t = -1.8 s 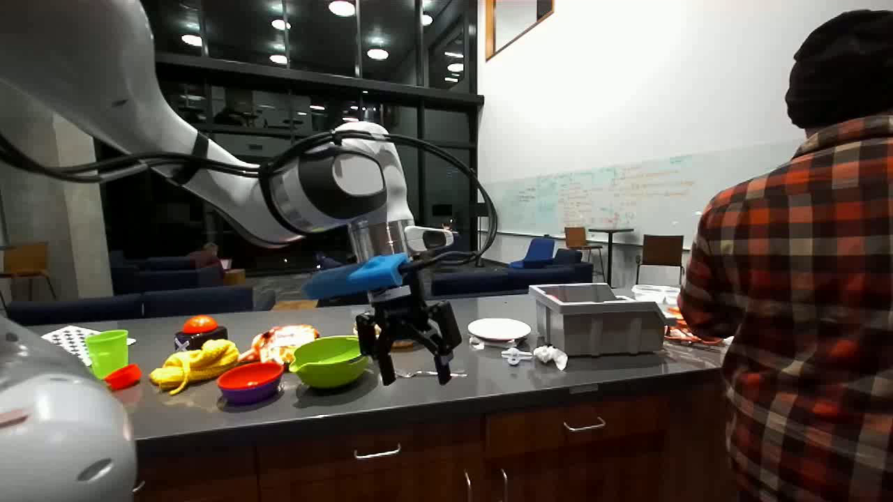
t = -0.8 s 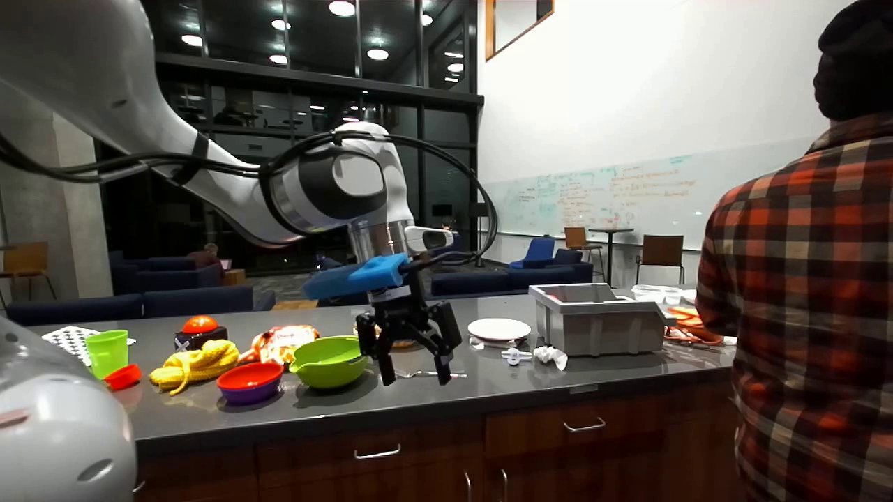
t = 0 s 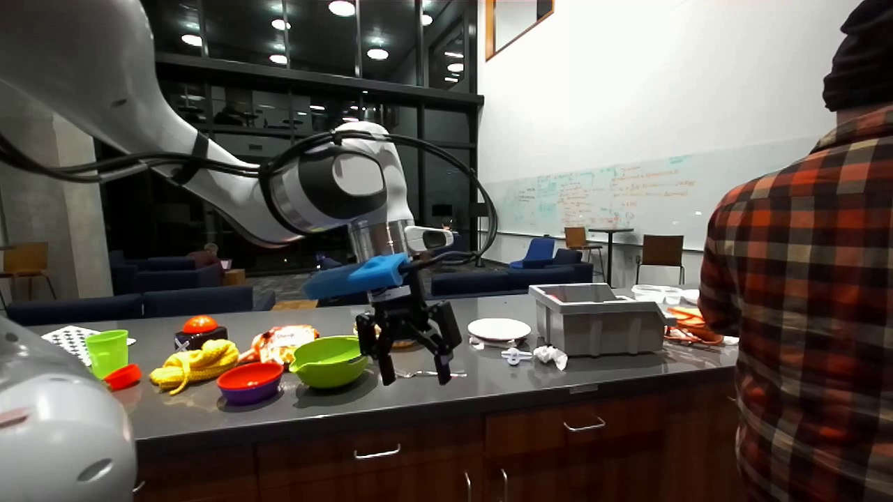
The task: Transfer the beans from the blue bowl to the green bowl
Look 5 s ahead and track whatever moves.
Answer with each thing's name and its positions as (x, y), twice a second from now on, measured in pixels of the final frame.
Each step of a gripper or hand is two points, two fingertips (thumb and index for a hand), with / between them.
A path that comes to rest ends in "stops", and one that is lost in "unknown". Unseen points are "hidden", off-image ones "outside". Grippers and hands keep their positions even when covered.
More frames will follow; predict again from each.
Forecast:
gripper: (447, 383)/(395, 384) (447, 383)/(395, 384) (447, 383)/(395, 384) (447, 383)/(395, 384) (444, 379)/(393, 379) (427, 369)/(383, 361) (382, 385)/(342, 370) (355, 385)/(319, 367) (321, 383)/(286, 366) (282, 382)/(245, 366) (256, 384)/(215, 371)

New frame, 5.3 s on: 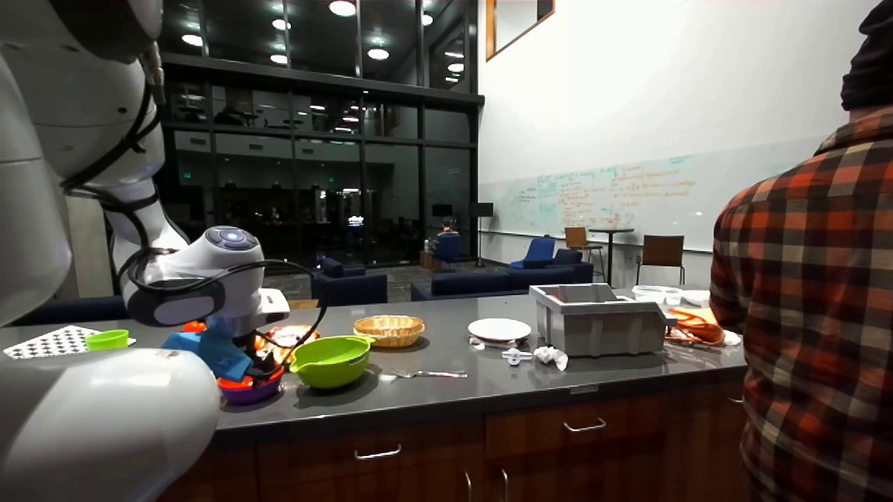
human hand (plaid sleeve) on the left: outside outside outside outside outside outside outside outside outside (739, 319)/(733, 325) (731, 332)/(726, 343)
gripper: (256, 386)/(215, 373) (243, 398)/(203, 380) (240, 390)/(203, 371) (242, 374)/(207, 355) (247, 381)/(212, 365) (258, 381)/(220, 371) (269, 378)/(232, 372) (274, 377)/(238, 370) (272, 381)/(237, 373) (279, 382)/(246, 373) (279, 387)/(247, 377)

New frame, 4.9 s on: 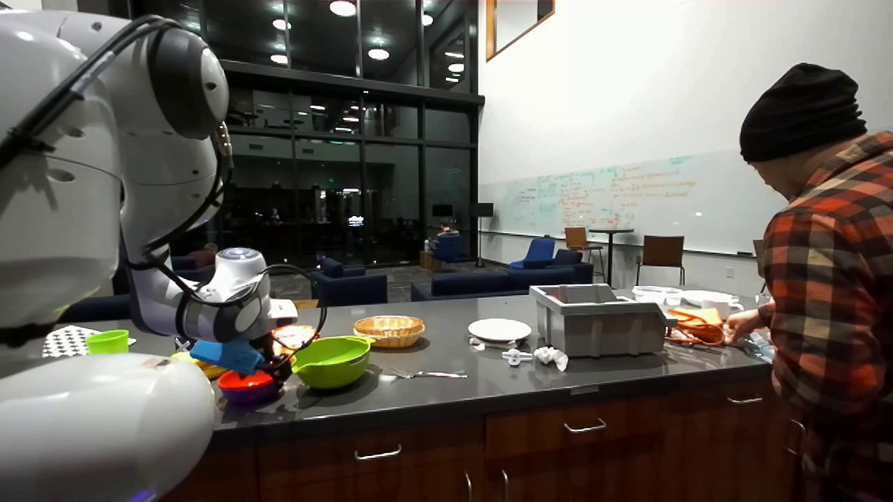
purple bowl with red interior: (250, 383) (250, 383) (247, 383) (243, 383) (237, 383) (231, 382) (220, 375) (211, 353) (216, 317) (240, 289) (283, 287)
clear glass jar: (762, 342) hidden hidden (762, 342) (762, 342) (762, 342) (762, 342) (762, 342) (762, 342) (762, 342) (801, 350)
human hand (plaid sleeve) on the left: (731, 332)/(726, 343) outside outside outside outside outside outside outside outside (762, 328)/(754, 333) (799, 331)/(790, 342)
gripper: (280, 386)/(247, 377) (277, 387)/(250, 379) (276, 393)/(249, 384) (271, 393)/(255, 388) (267, 388)/(264, 386) (265, 384)/(263, 383) (253, 378)/(250, 378) (240, 357)/(237, 356) (249, 316)/(247, 315) (271, 290)/(268, 288) (311, 287)/(308, 286)

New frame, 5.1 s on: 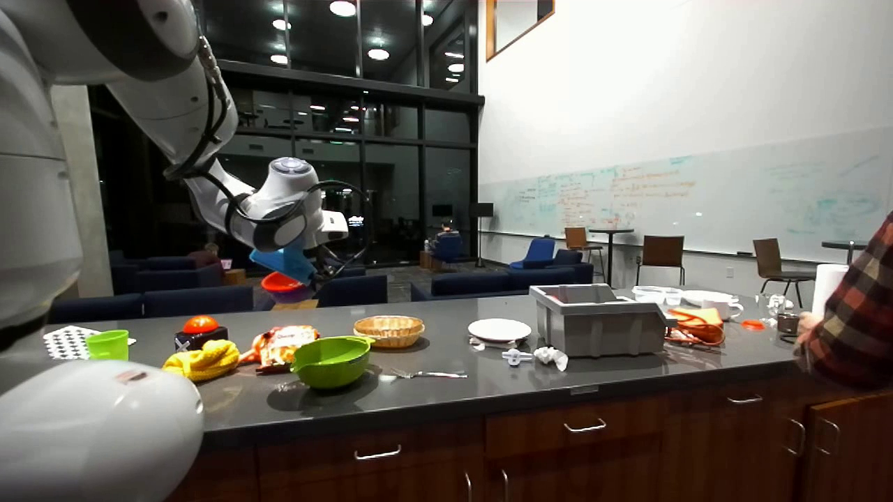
purple bowl with red interior: (289, 287) (316, 290) (320, 288) (331, 281) (343, 284) (352, 297) (346, 310) (333, 321) (329, 323) stops
human hand (plaid sleeve) on the left: (804, 332)/(795, 343) outside outside outside outside outside outside (788, 269)/(780, 275) (735, 275)/(729, 281) (668, 282)/(664, 289) (610, 289)/(608, 296)
gripper: (317, 289)/(314, 287) (345, 291)/(343, 290) (350, 287)/(347, 286) (359, 271)/(356, 271) (375, 275)/(373, 275) (386, 298)/(383, 297) (371, 328)/(368, 327) (365, 329)/(362, 328) (360, 316)/(357, 316) (354, 311)/(351, 310) (353, 312)/(350, 311)

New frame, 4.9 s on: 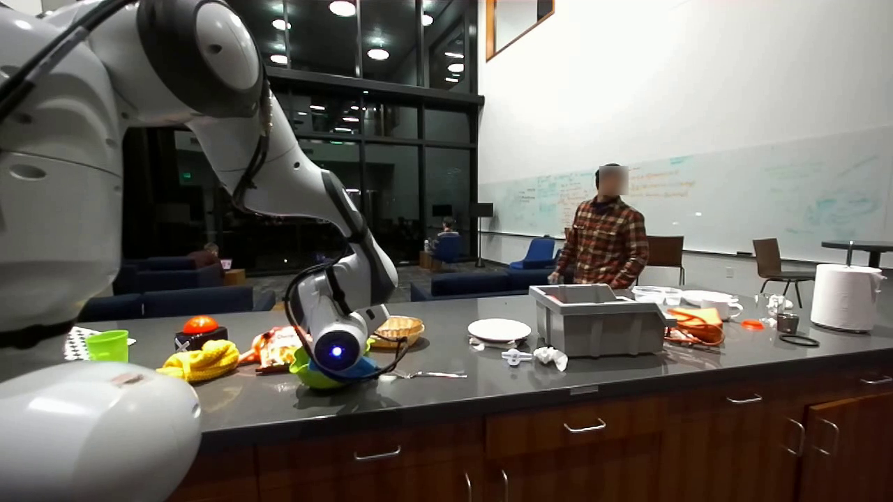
purple bowl with red interior: (324, 322) (327, 320) (330, 317) (334, 313) (336, 309) (336, 301) (335, 293) (330, 294) (333, 295) stops
human hand (plaid sleeve) on the left: (610, 289)/(608, 296) outside outside outside (235, 289)/(229, 296) (179, 287)/(173, 294) outside outside (180, 230)/(183, 237) (168, 257)/(169, 265) (152, 294)/(149, 303)
gripper: (353, 312)/(350, 312) (346, 303)/(343, 302) (347, 297)/(344, 297) (360, 297)/(357, 297) (362, 303)/(359, 302) (364, 297)/(362, 297) (367, 284)/(364, 284) (355, 284)/(353, 284) (356, 278)/(353, 279) (358, 283)/(355, 284) (357, 285)/(355, 286)

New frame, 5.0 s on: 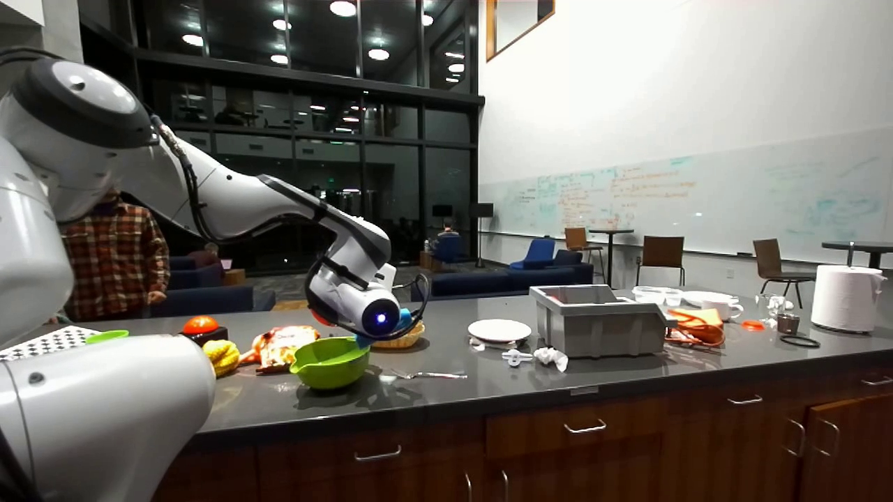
purple bowl with red interior: (333, 301) (336, 293) (338, 300) (335, 310) (337, 314) (338, 318) (336, 329) (334, 341) stops
human hand (plaid sleeve) on the left: (152, 294)/(149, 303) (162, 301)/(158, 309) (138, 298)/(137, 307) (113, 274)/(104, 278) (106, 270)/(96, 272) outside outside outside outside outside outside
human hand (navy sleeve) on the right: outside outside outside outside outside outside outside (774, 282)/(759, 291) (727, 286)/(718, 282) (711, 297)/(701, 300) (742, 311)/(734, 318)
gripper: (357, 285)/(355, 286) (359, 273)/(356, 275) (358, 278)/(356, 280) (352, 292)/(349, 294) (353, 292)/(351, 294) (353, 292)/(351, 294) (355, 329)/(353, 332) (355, 334)/(353, 336) (355, 334)/(353, 336) (360, 333)/(348, 346) (364, 328)/(342, 353)

